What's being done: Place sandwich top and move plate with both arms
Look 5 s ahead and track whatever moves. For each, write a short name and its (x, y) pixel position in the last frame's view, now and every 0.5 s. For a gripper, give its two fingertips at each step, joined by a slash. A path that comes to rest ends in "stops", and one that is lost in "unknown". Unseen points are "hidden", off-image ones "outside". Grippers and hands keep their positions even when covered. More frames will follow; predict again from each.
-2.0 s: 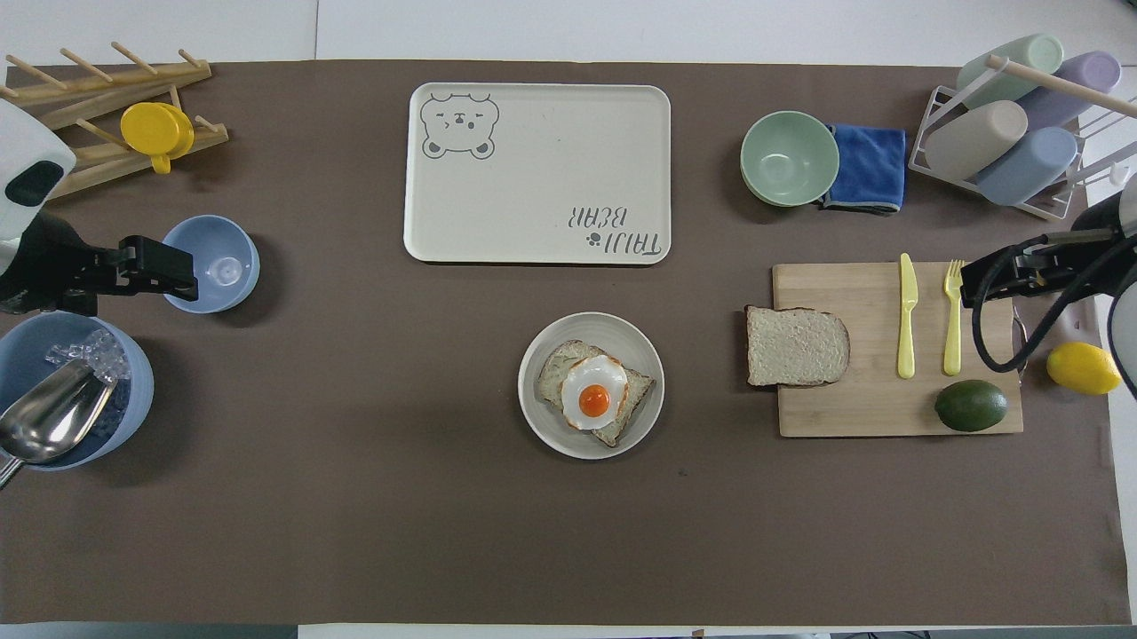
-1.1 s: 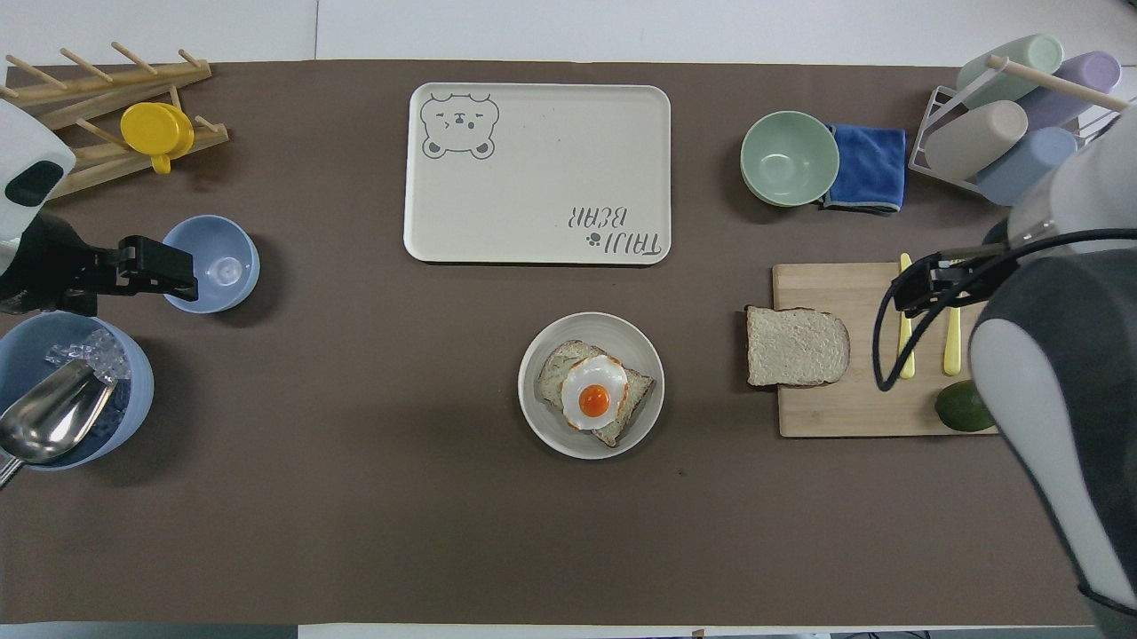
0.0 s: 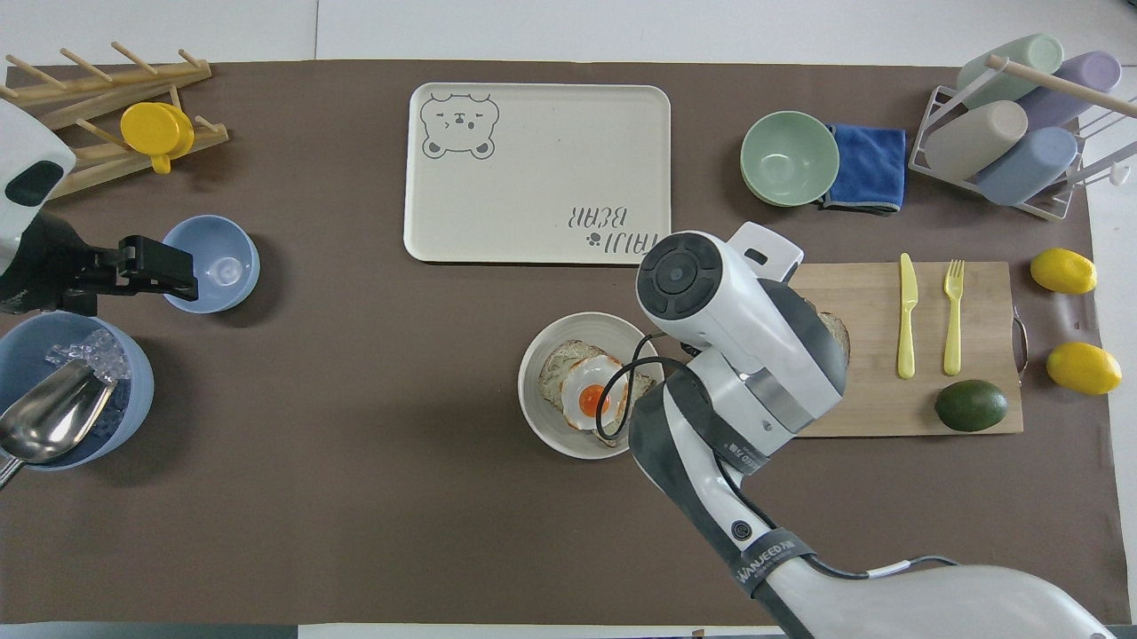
plain bread slice: (796, 346) (796, 346) (796, 346) (802, 346) (790, 345) (818, 353) (776, 368) (625, 373) (612, 384) (609, 387) (602, 382)
robot's left gripper: (187, 287)/(91, 302) (187, 287)/(91, 302) (187, 287)/(91, 302) (187, 287)/(91, 302) (186, 287)/(91, 302) (180, 286)/(84, 303) (158, 284)/(62, 304) (133, 282)/(38, 306) stops
robot's right gripper: (789, 336)/(724, 352) (788, 350)/(725, 358) (807, 345)/(745, 353) (798, 346)/(773, 350) (801, 347)/(791, 348) (848, 360)/(839, 361) (724, 381)/(716, 383) (651, 372)/(644, 374) (629, 394)/(623, 396) (623, 389)/(617, 391) (607, 382)/(598, 383)

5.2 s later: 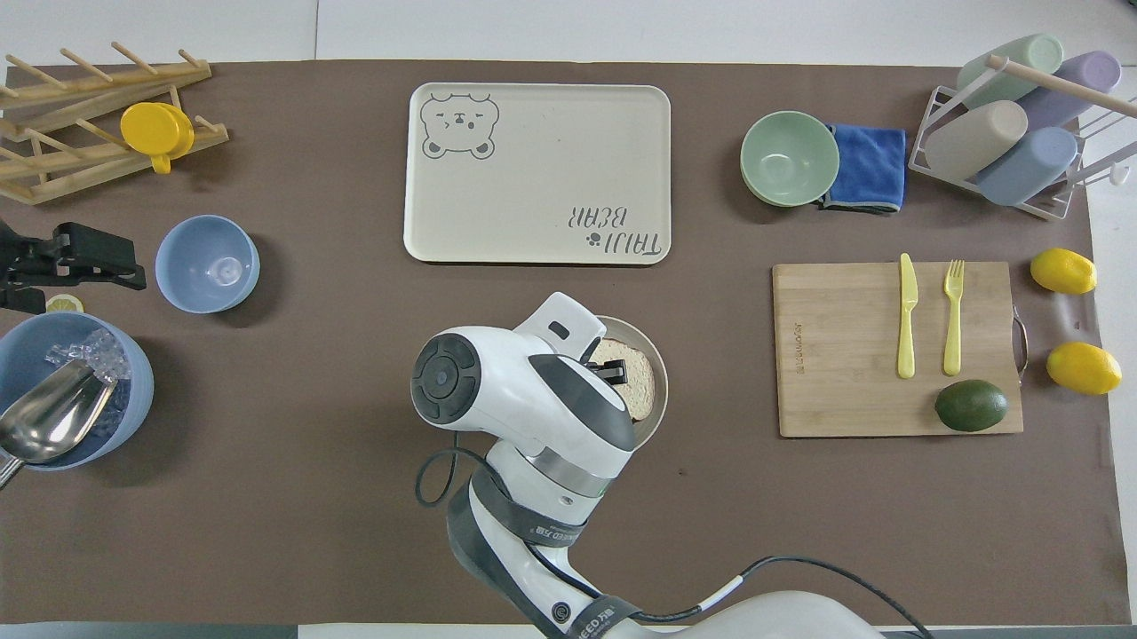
plain bread slice: (599, 380) (592, 380) (592, 380) (592, 380) (592, 380) (592, 380) (592, 380) (592, 380) (591, 380) (590, 379) (588, 348)
round white plate: (595, 389) (595, 389) (595, 389) (595, 389) (595, 389) (595, 389) (595, 389) (595, 389) (594, 389) (593, 388) (591, 358)
bread slice with fried egg: hidden hidden hidden (597, 394) (597, 394) (597, 394) (597, 394) (597, 394) (596, 393) (595, 391) (594, 363)
robot's left gripper: (132, 276)/(38, 299) (132, 271)/(37, 294) (159, 268)/(69, 290) (309, 290)/(234, 304) (451, 348)/(384, 351) (502, 376)/(441, 376) (523, 379)/(463, 379) (534, 384)/(482, 384) (533, 380)/(500, 381) (526, 382)/(524, 382) (530, 371)/(527, 371)
robot's right gripper: (607, 375)/(580, 379) (589, 365)/(520, 365) (754, 304)/(668, 299) (965, 323)/(864, 325) (1026, 319)/(929, 320) (1086, 306)/(989, 308) (1080, 304)/(984, 307) (1078, 310)/(984, 310) (1102, 304)/(1007, 302) stops

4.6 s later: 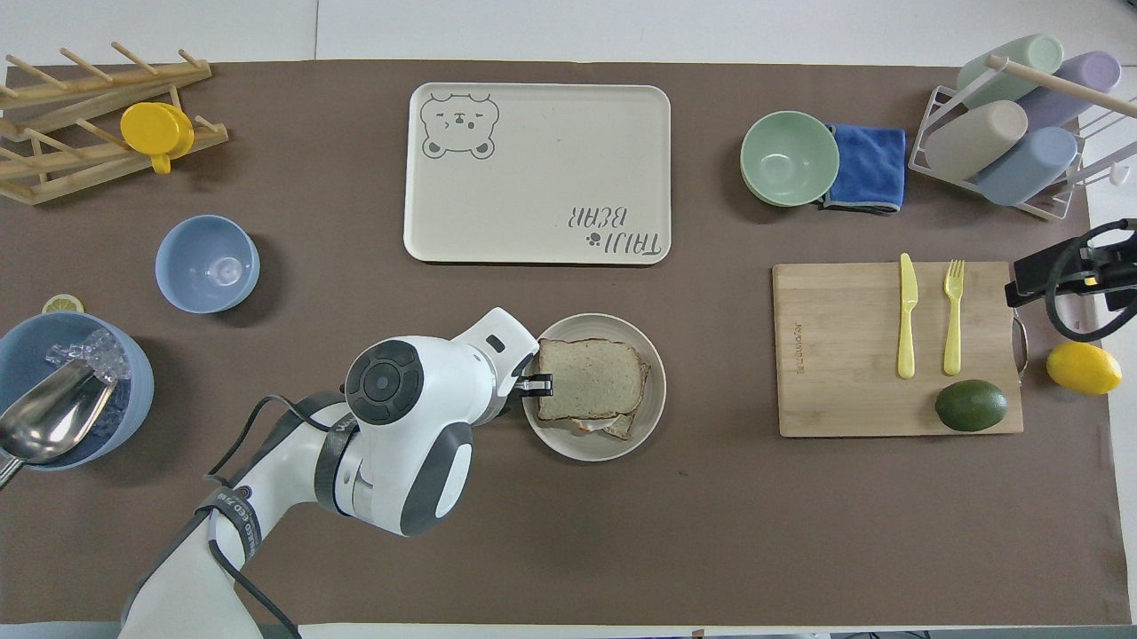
plain bread slice: (590, 378) (587, 339) (544, 238) (510, 164) stops
round white plate: (593, 387) (591, 350) (552, 251) (520, 177) (515, 165) stops
bread slice with fried egg: (595, 390) (594, 355) (554, 254) (522, 179) (516, 167) stops
robot's left gripper: (527, 382)/(524, 382) (522, 354)/(520, 354) (468, 246)/(466, 247) (443, 190)/(441, 191) (448, 182)/(446, 184) (460, 181)/(440, 192) (390, 149)/(337, 180) (262, 167)/(186, 192) (147, 259)/(46, 273) (139, 302)/(37, 312) (132, 303)/(31, 307)
robot's right gripper: (1108, 303)/(1013, 299) (1103, 299)/(1008, 296) (1091, 297)/(996, 296) (1089, 296)/(994, 296) (1073, 298)/(979, 304) (1072, 291)/(977, 297) (1084, 291)/(990, 296) stops

